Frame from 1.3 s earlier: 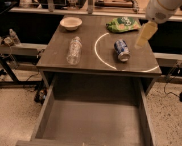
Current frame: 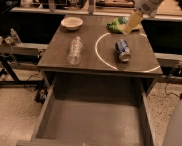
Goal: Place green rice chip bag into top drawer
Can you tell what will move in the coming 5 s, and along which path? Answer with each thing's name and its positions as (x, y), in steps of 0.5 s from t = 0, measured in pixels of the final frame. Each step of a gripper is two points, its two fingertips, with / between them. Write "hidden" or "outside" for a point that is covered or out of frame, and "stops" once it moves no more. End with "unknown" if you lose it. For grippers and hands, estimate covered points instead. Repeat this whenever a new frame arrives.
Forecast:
green rice chip bag: (124, 25) (124, 25) (124, 25) (124, 25) (124, 25) (124, 24) (126, 24) (127, 24) (129, 24) (130, 24) (127, 25)
robot gripper: (133, 14)/(125, 33) (127, 13)/(118, 29) (121, 12)/(111, 25) (117, 11)/(106, 22) (118, 12)/(104, 22) (120, 14)/(104, 22) (122, 17)/(107, 25) (124, 20)/(110, 27) (123, 22)/(114, 27) (121, 23)/(117, 26) (119, 24)/(116, 26)

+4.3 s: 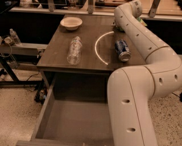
green rice chip bag: (130, 24) (128, 25) (127, 23) (127, 12) (125, 13) (128, 12) (132, 13) (131, 17) (129, 19) (131, 25) (131, 30)
robot gripper: (122, 23)/(117, 26) (120, 24)/(116, 26) (118, 17)/(115, 20) (120, 6)/(118, 9) (118, 7)/(116, 10) (122, 6)/(120, 9) (128, 6)/(127, 10) (127, 11)/(126, 15) (126, 13)/(125, 17) (131, 16)/(129, 22) (134, 21)/(132, 27)

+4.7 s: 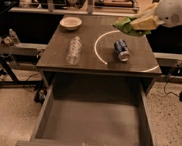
green rice chip bag: (132, 27) (131, 31) (130, 36) (130, 47) (130, 69) (130, 91) (128, 103) (120, 110) (102, 119) (92, 117) (89, 119)
robot gripper: (133, 18)/(130, 24) (135, 22)/(133, 29) (137, 27)/(136, 35) (138, 39)/(138, 47) (139, 64)/(140, 73) (140, 90)/(142, 100) (137, 103)/(140, 113) (128, 112)/(131, 121) (110, 123)/(114, 130) (101, 122)/(104, 128) (98, 122)/(102, 129)

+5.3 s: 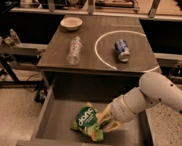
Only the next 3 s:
robot gripper: (98, 123)/(103, 130) (94, 112)/(117, 137) (101, 99)/(134, 138) (110, 93)/(144, 135) (120, 86)/(153, 131) (131, 65)/(156, 110) (146, 38)/(165, 83)

